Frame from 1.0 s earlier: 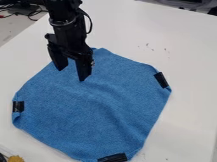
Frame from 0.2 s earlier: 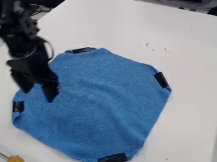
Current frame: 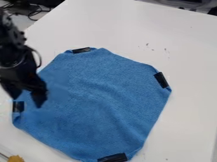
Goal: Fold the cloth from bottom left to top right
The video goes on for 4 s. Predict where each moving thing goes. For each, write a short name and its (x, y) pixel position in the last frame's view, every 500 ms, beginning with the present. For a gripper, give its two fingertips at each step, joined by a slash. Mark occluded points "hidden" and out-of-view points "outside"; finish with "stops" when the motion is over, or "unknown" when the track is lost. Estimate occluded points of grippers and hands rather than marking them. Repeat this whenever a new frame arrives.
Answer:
blue cloth with taped corners: (92, 104) (92, 104) (92, 104) (90, 103) (87, 103) (83, 104) (79, 105) (80, 105) (85, 103)
black robot gripper: (16, 98)/(39, 107) (3, 104)/(22, 113) (0, 110)/(21, 117) (5, 110)/(18, 114) (12, 106)/(21, 109) (23, 96)/(32, 99) (34, 86)/(42, 89) (57, 82)/(66, 85) (87, 83)/(97, 85)

